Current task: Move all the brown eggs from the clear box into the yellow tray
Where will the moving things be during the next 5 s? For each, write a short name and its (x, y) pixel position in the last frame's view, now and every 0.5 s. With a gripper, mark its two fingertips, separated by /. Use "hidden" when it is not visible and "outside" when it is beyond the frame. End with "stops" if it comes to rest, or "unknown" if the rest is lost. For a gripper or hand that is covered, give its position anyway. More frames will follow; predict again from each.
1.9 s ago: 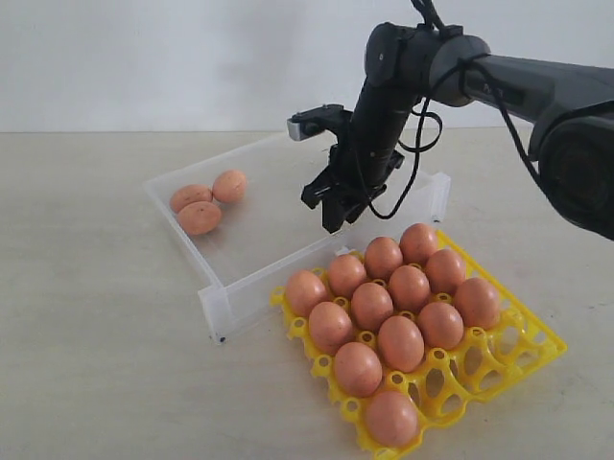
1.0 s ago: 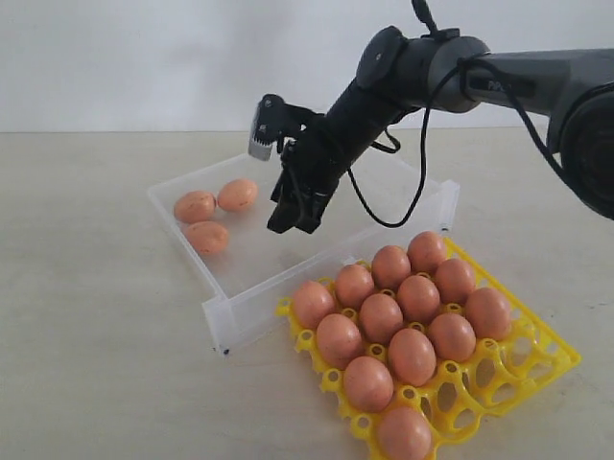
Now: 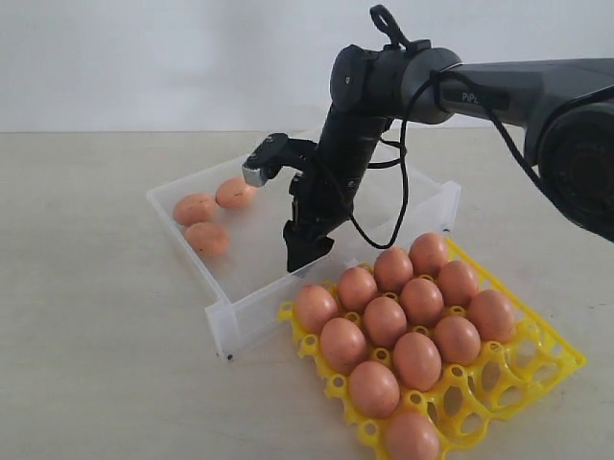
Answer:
brown egg: (206, 239) (202, 241) (194, 237) (193, 237) (192, 237) (191, 238) (191, 201) (213, 205) (186, 191) (296, 161) hidden
clear plastic box: (302, 234) (302, 238) (296, 239) (296, 239) (291, 238) stops
robot's right gripper: (295, 275)/(310, 244) (203, 272)/(216, 233) (195, 268)/(210, 227) (200, 256)/(201, 210) (190, 263)/(190, 218) (183, 255)/(193, 221) (180, 220)/(204, 194) (197, 222)/(223, 185) (107, 229)/(133, 189) (234, 183)/(272, 144) (597, 3)/outside

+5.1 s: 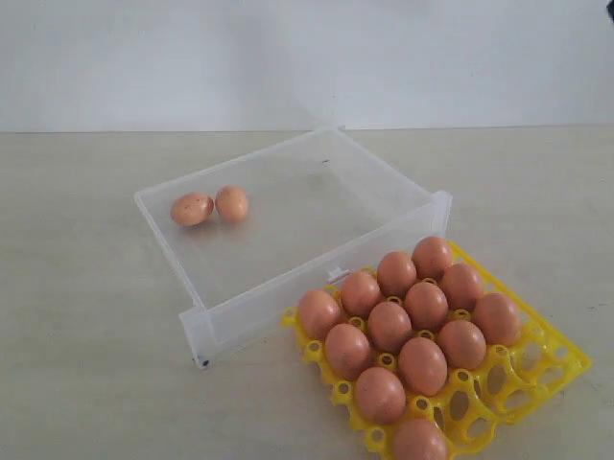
brown egg: hidden (495, 151) (452, 251) (422, 338) (437, 374) (453, 379) (450, 379) (450, 381) (453, 395) (460, 416) (460, 416)
robot's right gripper: outside (481, 143)/(493, 158) (390, 239)/(401, 227) (414, 364)/(427, 332) (423, 394)/(439, 364) (437, 398)/(458, 369) (435, 399)/(455, 371) (435, 399)/(457, 374) (429, 404)/(457, 372) (419, 373)/(449, 350) (428, 301)/(428, 301)

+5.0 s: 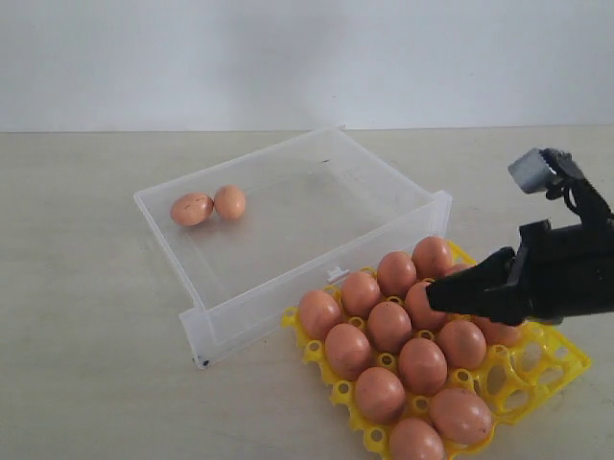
robot's right gripper: (428, 301)/(428, 301) (598, 290)/(598, 290) (507, 399)/(508, 399) (486, 392)/(487, 392) (474, 374)/(474, 374) (417, 212)/(417, 212) (312, 172)/(312, 172) (249, 152)/(275, 148) (260, 178)/(285, 165) (308, 201)/(335, 199) (252, 177)/(277, 179)

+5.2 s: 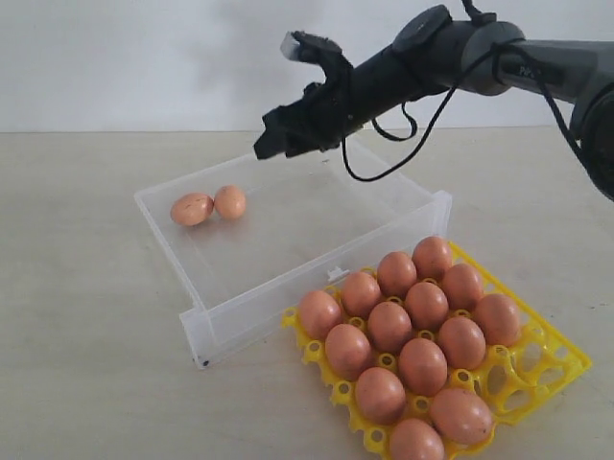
brown egg: (229, 202) (229, 202) (237, 201) (243, 200) (246, 200) (249, 201) (252, 202) (260, 193) (268, 186) (307, 107) (390, 92)
robot's right gripper: (257, 146)/(284, 144) (257, 174)/(275, 174) (296, 209)/(323, 202) (317, 176)/(348, 167) (305, 261)/(332, 251) (256, 197)/(287, 201) (235, 192)/(264, 186) (248, 203)/(270, 194) (250, 193)/(273, 186) (290, 110)/(313, 111) (471, 113)/(509, 84)

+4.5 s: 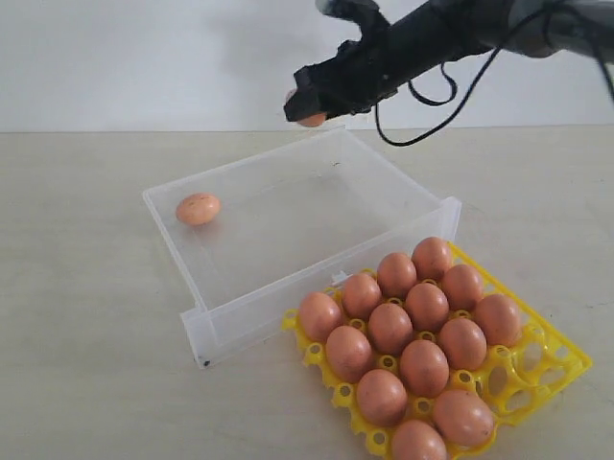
brown egg: (307, 107) (390, 92) (473, 77) (518, 108) (504, 208) (491, 309) (516, 356) (501, 348) (507, 383) (509, 392) (510, 391)
robot's right gripper: (290, 110)/(313, 111) (471, 113)/(509, 84) outside (489, 139)/(500, 151) (458, 242)/(470, 251) (471, 320)/(488, 302) (500, 376)/(520, 349) (483, 370)/(502, 345) (478, 372)/(504, 343) (466, 258)/(493, 251) (361, 121)/(361, 121)

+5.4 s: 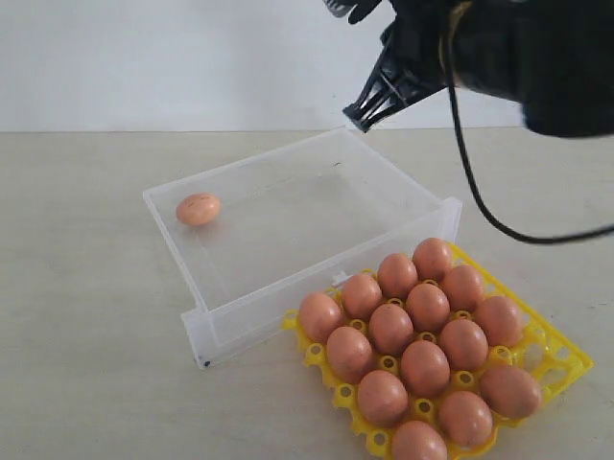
brown egg: (198, 209) (198, 209) (198, 209) (198, 209) (198, 209) (198, 209) (198, 209) (198, 209) (198, 209) (188, 212) (170, 218)
clear plastic box: (296, 241) (296, 241) (296, 241) (296, 241) (296, 241) (296, 241) (296, 241) (296, 241) (296, 241) (292, 242) (284, 242)
robot's right gripper: (396, 37)/(396, 37) (258, 110)/(258, 110) (272, 210)/(270, 196) (230, 198)/(235, 161) (232, 208)/(242, 180) (280, 260)/(291, 242) (166, 233)/(187, 207) (152, 228)/(179, 206) (131, 187)/(158, 162) (179, 216)/(196, 187) (174, 232)/(184, 200)

